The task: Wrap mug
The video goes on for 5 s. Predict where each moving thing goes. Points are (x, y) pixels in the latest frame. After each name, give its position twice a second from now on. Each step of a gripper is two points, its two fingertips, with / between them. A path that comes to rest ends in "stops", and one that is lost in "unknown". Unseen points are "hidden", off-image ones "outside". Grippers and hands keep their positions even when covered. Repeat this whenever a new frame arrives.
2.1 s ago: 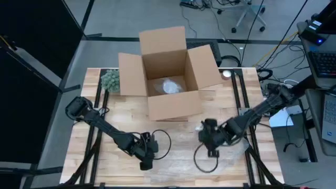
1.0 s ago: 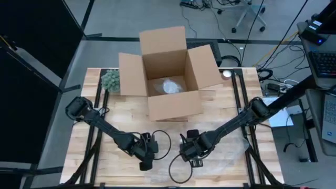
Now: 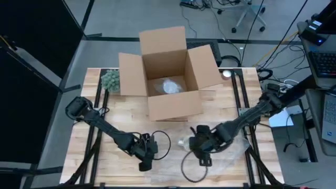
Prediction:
bubble wrap sheet: (195, 153) (195, 153) (195, 153) (195, 153) (195, 153) (195, 153) (196, 153) (196, 153) (198, 152) (202, 152) (206, 151)
left gripper: (153, 148)/(150, 154) (151, 149)/(148, 156) (148, 151)/(145, 159) (146, 152)/(143, 162) (147, 152)/(143, 161) (148, 153)/(145, 161) (152, 152)/(150, 158) (158, 152)/(156, 155) (166, 150)/(165, 151) (177, 145)/(177, 146) (188, 140)/(188, 141)
right gripper: (190, 127)/(190, 146) (205, 134)/(204, 153) (208, 137)/(205, 155) (207, 141)/(204, 155) (207, 141)/(203, 155) (207, 142)/(203, 155) (205, 142)/(202, 154) (202, 142)/(200, 153) (200, 141)/(199, 152) stops

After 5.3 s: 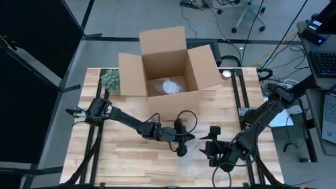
left gripper: (195, 136)/(195, 138) (195, 137)/(195, 138) (194, 137)/(194, 138) (172, 141)/(170, 149) (176, 135)/(176, 140) (184, 136)/(185, 138) (191, 138)/(191, 139) (191, 138)/(191, 139) (191, 138)/(191, 139) (190, 139)/(190, 140) (187, 144)/(187, 145)
right gripper: (199, 139)/(198, 150) (197, 134)/(196, 145) (196, 130)/(194, 141) (195, 129)/(193, 140) (195, 130)/(192, 140) (195, 130)/(192, 141) (196, 135)/(194, 146) (195, 142)/(196, 153) (191, 140)/(194, 150) (188, 139)/(191, 146) (186, 139)/(189, 145)

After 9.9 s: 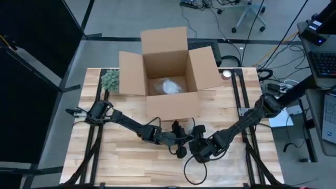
white mug: (195, 139) (195, 139) (195, 139) (198, 137) (203, 135) (206, 133) (206, 133) (202, 135) (200, 136) (199, 136) (197, 137)
left gripper: (193, 138)/(193, 139) (193, 138)/(193, 139) (192, 136)/(192, 138) (194, 137)/(194, 138) (198, 135)/(198, 136) (201, 133)/(201, 134) (203, 134)/(203, 135) (201, 138)/(201, 139) stops
right gripper: (187, 140)/(190, 147) (187, 142)/(189, 151) (184, 141)/(186, 149) (191, 138)/(193, 148) (207, 134)/(207, 147) (215, 136)/(213, 150) (211, 140)/(208, 152) (206, 142)/(202, 153) (208, 147)/(207, 159) (216, 134)/(213, 145) (209, 132)/(208, 142)

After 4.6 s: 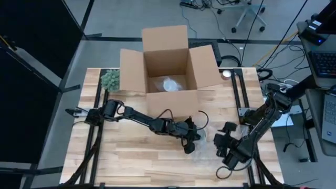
white mug: (199, 136) (197, 137) (193, 138) stops
left gripper: (201, 136)/(200, 138) (201, 136)/(200, 138) (199, 135)/(198, 137) (199, 136)/(198, 138) (200, 136)/(198, 139) (200, 136)/(198, 139) (198, 135)/(197, 138) (196, 134)/(195, 137) (194, 133)/(193, 136) (195, 135)/(194, 139) (197, 137)/(196, 140)
right gripper: (217, 130)/(215, 142) (207, 132)/(206, 142) (206, 135)/(206, 147) (204, 141)/(205, 151) (200, 144)/(202, 155) (198, 144)/(200, 155) (199, 143)/(200, 154) (199, 142)/(200, 153) (200, 141)/(200, 152) (200, 140)/(202, 150) (196, 139)/(198, 148)

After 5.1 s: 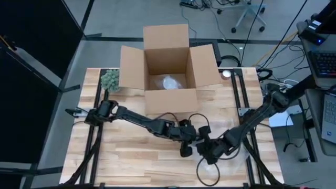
left gripper: (197, 137)/(196, 140) (194, 140)/(193, 143) (195, 141)/(194, 144) (195, 142)/(194, 145) (197, 142)/(196, 145) (197, 142)/(196, 145) (200, 143)/(198, 145) stops
right gripper: (195, 139)/(197, 148) (194, 142)/(195, 150) (206, 140)/(207, 150) (218, 137)/(219, 148) (224, 136)/(225, 144) (221, 137)/(222, 145) (217, 144)/(221, 146) (226, 135)/(229, 140) (227, 131)/(229, 137) (225, 131)/(227, 136) (219, 133)/(223, 138)

